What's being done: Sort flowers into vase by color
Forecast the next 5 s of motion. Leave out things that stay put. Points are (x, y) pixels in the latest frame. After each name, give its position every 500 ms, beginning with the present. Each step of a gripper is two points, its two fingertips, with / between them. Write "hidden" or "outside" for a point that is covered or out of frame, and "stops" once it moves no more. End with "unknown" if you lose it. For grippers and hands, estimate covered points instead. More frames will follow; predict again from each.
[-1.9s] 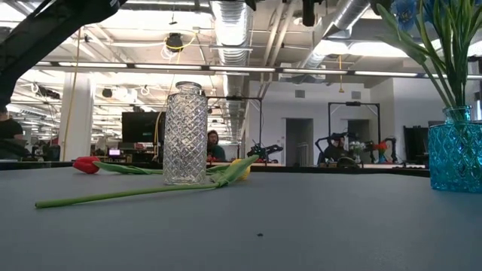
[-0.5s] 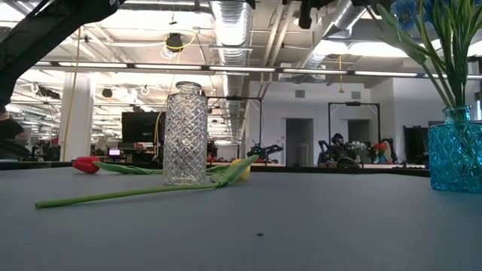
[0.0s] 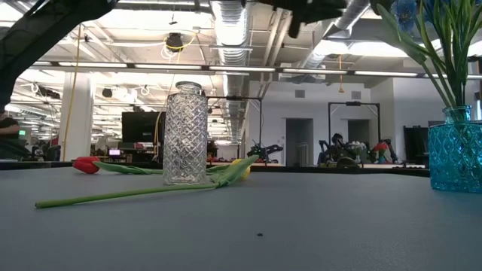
blue flower bunch: (441, 49) (440, 49) (432, 51) (425, 54) (424, 54) (425, 52) (424, 52) (426, 46) (434, 38) (429, 39) (427, 39)
robot's left gripper: (339, 12)/(343, 6) (312, 35)/(314, 30) (295, 49)/(295, 47) (278, 56)/(278, 55) (286, 54)/(286, 53) (286, 53)/(287, 53) (286, 55)/(286, 54) (286, 55)/(287, 54) (286, 55)/(287, 54) (287, 53)/(287, 52) (279, 47)/(279, 47)
robot's right gripper: (380, 13)/(381, 14) (400, 47)/(400, 49) (392, 73)/(393, 75) (404, 61)/(403, 63) (407, 69)/(407, 71) (413, 66)/(413, 68) (416, 70)/(415, 72) (418, 72)/(417, 77) (438, 45)/(428, 55) (462, 68)/(450, 78) outside/(478, 67)

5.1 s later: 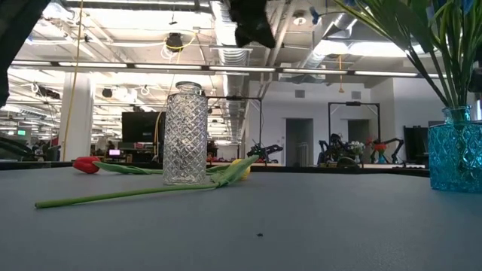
blue flower bunch: (427, 39) (427, 39) (427, 39) (427, 39) (427, 39) (425, 41) (423, 45) (425, 45) (428, 44) (426, 47) (423, 50)
robot's left gripper: (269, 45)/(269, 45) (237, 14)/(237, 14) (216, 38)/(216, 38) (202, 22)/(202, 21) (197, 29)/(197, 28) stops
robot's right gripper: outside/(477, 51) outside outside outside outside (323, 6)/(317, 12) (336, 21)/(333, 25) (365, 30)/(362, 34) (365, 37)/(363, 41) (369, 22)/(368, 27) outside

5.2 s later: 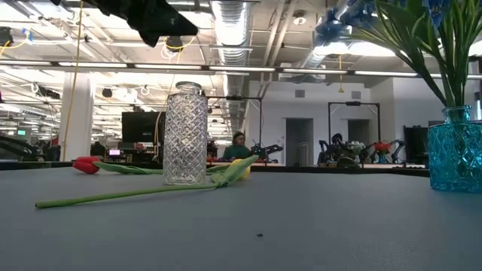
yellow tulip with long upright leaves: (202, 171) (202, 171) (202, 171) (202, 171) (202, 171) (202, 171) (217, 74) (182, 17) (186, 6) (198, 7) (210, 11)
robot's left gripper: (196, 33)/(196, 32) (176, 92)/(177, 92) (178, 144)/(181, 144) (183, 169)/(186, 168) (178, 180)/(180, 181) (179, 172)/(179, 172) (204, 80)/(204, 80) outside outside outside outside
robot's right gripper: outside (365, 15)/(368, 18) (364, 38)/(366, 41) (363, 38)/(365, 40) (359, 37)/(361, 40) stops

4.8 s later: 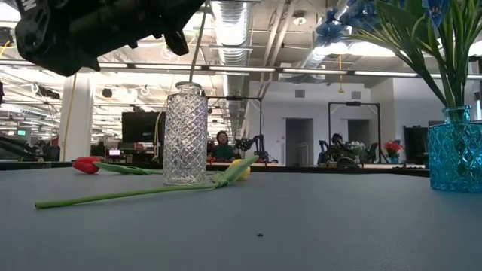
yellow tulip with long upright leaves: (206, 8) (216, 15) (214, 42) (208, 56) (202, 65) stops
yellow tulip with green stem: (169, 186) (169, 186) (169, 186) (169, 186) (169, 186) (169, 186) (169, 186) (172, 187) (179, 189) (194, 184) (231, 84)
robot's left gripper: outside (215, 18)/(215, 18) (218, 38)/(217, 34) (194, 50)/(192, 44) (152, 19)/(146, 8) (165, 82)/(162, 71) (185, 168)/(189, 164) (178, 176)/(183, 174) (179, 200)/(186, 200) (147, 213)/(147, 213) (169, 85)/(169, 85)
robot's right gripper: (358, 34)/(360, 38) (358, 34)/(360, 38) (358, 34)/(360, 38) (360, 36)/(362, 40) (360, 36)/(362, 39) (364, 39)/(366, 42) (371, 39)/(372, 43) (373, 35)/(373, 40) stops

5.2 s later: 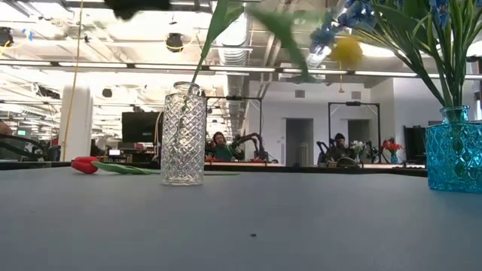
yellow tulip with green stem: (252, 19) hidden hidden hidden (204, 6) (197, 5) hidden (212, 3) (227, 4) (244, 6) (249, 6)
robot's left gripper: outside outside outside outside (211, 3)/(211, 3) outside outside outside outside outside (256, 5)/outside
robot's right gripper: (373, 35)/(373, 39) (373, 35)/(373, 39) (373, 35)/(373, 39) (373, 35)/(373, 39) (373, 34)/(373, 39) outside outside outside outside outside outside

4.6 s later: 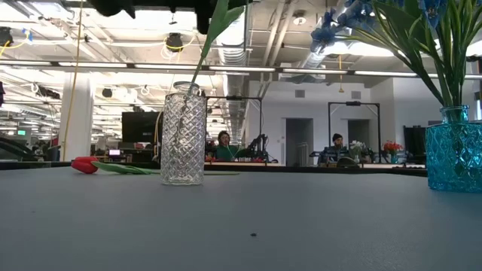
yellow tulip with green stem: (247, 6) (249, 6) (252, 6) (217, 4) (190, 9) (185, 27) (191, 65) (194, 89) stops
robot's left gripper: outside (256, 4)/outside outside outside outside (195, 9)/(195, 9) (198, 36)/(198, 35) (194, 48)/(193, 42) (148, 106)/(150, 105) (159, 151)/(162, 152) (156, 179)/(157, 181)
robot's right gripper: outside outside outside outside/(290, 6) outside/(294, 2) outside/(293, 1) outside/(294, 2) outside/(295, 3) outside/(294, 11) stops

